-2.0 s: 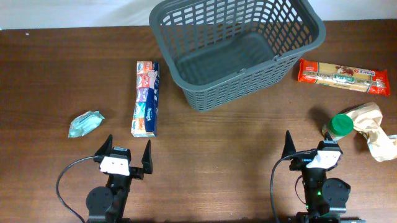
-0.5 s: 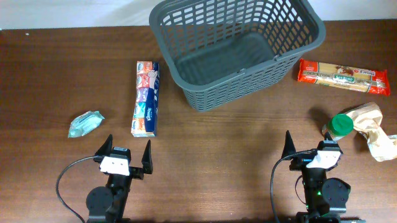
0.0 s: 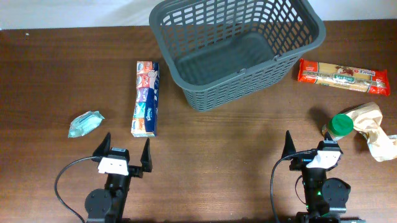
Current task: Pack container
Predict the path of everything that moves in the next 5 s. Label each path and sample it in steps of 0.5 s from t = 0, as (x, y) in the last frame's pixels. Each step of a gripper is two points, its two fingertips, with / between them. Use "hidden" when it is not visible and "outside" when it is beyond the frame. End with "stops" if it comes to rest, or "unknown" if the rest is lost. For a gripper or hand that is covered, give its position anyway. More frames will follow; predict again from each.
robot's left gripper: (112, 135)/(146, 139) (135, 132)/(165, 148) (140, 134)/(171, 162) (141, 111)/(171, 144) (143, 88)/(171, 108) (164, 101)/(199, 114) (186, 116)/(221, 128) (204, 128)/(238, 148) (203, 126)/(237, 147) (207, 123)/(241, 143) (208, 122)/(242, 142)
robot's right gripper: (290, 133)/(323, 133) (286, 131)/(319, 128) (291, 128)/(330, 118) (314, 97)/(362, 84) (318, 88)/(366, 76) (311, 76)/(352, 76) (314, 41)/(357, 36) (289, 32)/(323, 27) (281, 27)/(312, 16) (278, 35)/(308, 29) (274, 35)/(303, 29)

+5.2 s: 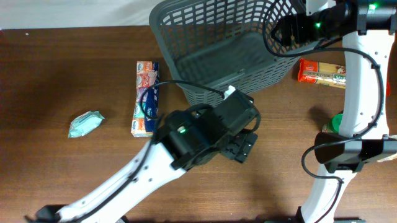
grey plastic basket: (236, 48) (236, 48) (236, 48) (236, 48) (236, 48) (236, 48) (236, 48) (236, 47) (237, 45) (238, 42) (239, 41)
robot's left gripper: (211, 122)/(245, 141) (212, 125)/(245, 143) (211, 126)/(244, 144) (223, 127)/(224, 127) (232, 114)/(232, 114) (235, 113)/(235, 113) (230, 104)/(230, 104) (221, 97)/(221, 97) (209, 90)/(209, 90) (195, 83)/(195, 83) (184, 80)/(184, 80)
robot's right gripper: (273, 35)/(303, 30) (273, 31)/(303, 26) (268, 35)/(297, 31) (276, 34)/(287, 32) (282, 34)/(282, 34) (294, 37)/(294, 37) (298, 39)/(298, 39) (289, 42)/(289, 42) (279, 48)/(279, 48) (279, 51)/(279, 51) (279, 52)/(279, 52)

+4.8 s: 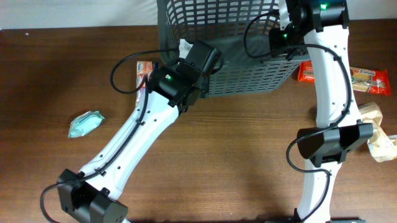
robot's left gripper: (188, 80)/(188, 80) (181, 79)/(181, 79) (175, 79)/(187, 79) (167, 78)/(193, 80) (145, 72)/(184, 72) (102, 82)/(146, 78) (96, 90)/(140, 87) stops
robot's right gripper: (279, 52)/(279, 52) (280, 54)/(280, 54) (271, 54)/(286, 53) (254, 52)/(285, 49) (253, 34)/(286, 29) (364, 14)/outside outside (359, 28)/(359, 28) (343, 19)/(343, 19) (319, 21)/(319, 21) (314, 22)/(314, 22)

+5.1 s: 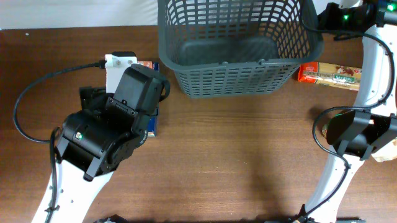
grey plastic basket: (239, 41) (226, 40) (219, 40) stops
robot's left gripper: (95, 92)/(140, 90) (95, 92)/(140, 90) (95, 94)/(139, 91) (89, 92)/(133, 88) (18, 114)/(61, 92) (7, 128)/(45, 99) stops
robot's right gripper: (313, 21)/(313, 21) (304, 20)/(306, 21) (300, 17)/(324, 26) (345, 19)/(371, 34) (368, 17)/outside (351, 64)/(384, 82) (348, 110)/(385, 128) (344, 105)/(380, 121) (331, 117)/(362, 129) (340, 115)/(370, 131) (332, 121)/(359, 136)

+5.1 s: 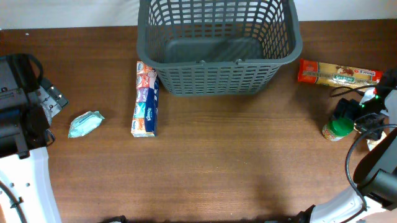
robot's right gripper: (331, 120)/(358, 135) (322, 118)/(352, 128) (325, 119)/(356, 129) (322, 123)/(352, 133) (321, 120)/(351, 131) (321, 120)/(351, 131) (319, 124)/(347, 135) (319, 124)/(348, 134) (316, 124)/(344, 134) stops

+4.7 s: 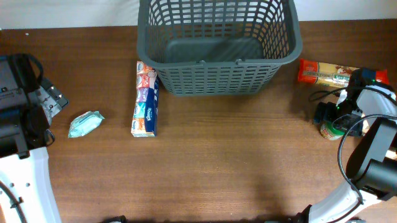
small jar with green lid: (335, 127) (333, 127) (332, 126) (353, 96) (372, 64) hidden hidden hidden hidden hidden hidden
robot's right gripper: (315, 123)/(343, 134) (315, 124)/(343, 135) (320, 128)/(338, 134) (331, 112)/(350, 119) (363, 40)/(386, 49) outside (231, 4)/(251, 3) (235, 37)/(254, 36) (238, 58)/(256, 57) (238, 61)/(255, 60) (238, 67)/(255, 66)

